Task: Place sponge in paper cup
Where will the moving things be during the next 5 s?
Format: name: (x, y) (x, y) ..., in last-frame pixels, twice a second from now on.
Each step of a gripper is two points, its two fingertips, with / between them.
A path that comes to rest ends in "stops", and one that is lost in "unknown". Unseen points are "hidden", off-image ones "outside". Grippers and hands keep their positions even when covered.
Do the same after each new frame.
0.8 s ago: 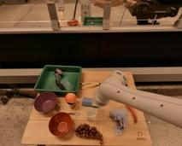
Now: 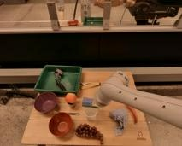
robot's right gripper: (95, 104)/(95, 101) (96, 104)/(96, 102) (96, 104)/(96, 102) (96, 104)/(96, 102) (96, 105)/(96, 102) (96, 105)/(96, 102) (96, 105)/(96, 103) (96, 105)/(96, 103) (97, 105)/(97, 103) (97, 105)/(97, 103) (96, 110)/(97, 100)

